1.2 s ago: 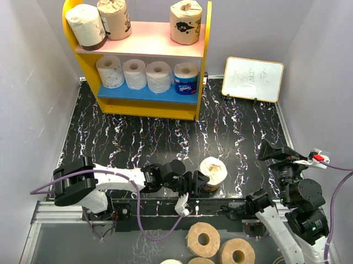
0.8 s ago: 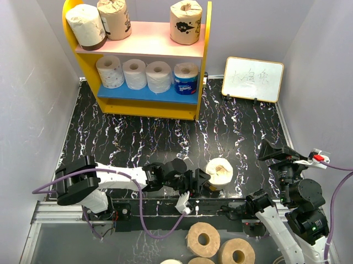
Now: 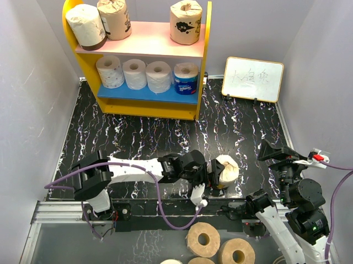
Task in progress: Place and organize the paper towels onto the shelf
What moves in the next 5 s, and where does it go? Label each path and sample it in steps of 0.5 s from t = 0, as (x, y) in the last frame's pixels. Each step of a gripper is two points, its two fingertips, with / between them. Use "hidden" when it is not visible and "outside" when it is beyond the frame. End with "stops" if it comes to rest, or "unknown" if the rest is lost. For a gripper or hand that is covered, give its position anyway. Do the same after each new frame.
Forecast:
cream-wrapped paper roll with yellow label: (226, 172) (226, 172) (226, 173) (218, 144) (201, 114) (181, 75) (167, 54) (156, 40) (152, 32) (151, 27) (150, 24)
robot's left gripper: (223, 168)/(210, 174) (216, 172)/(216, 172) (216, 172)/(216, 172) (208, 146)/(208, 146) (192, 116)/(192, 116) (170, 78)/(170, 78) (163, 59)/(163, 59) (145, 39)/(144, 39) (137, 22)/(137, 22) (139, 12)/(139, 12) (139, 10)/(139, 10)

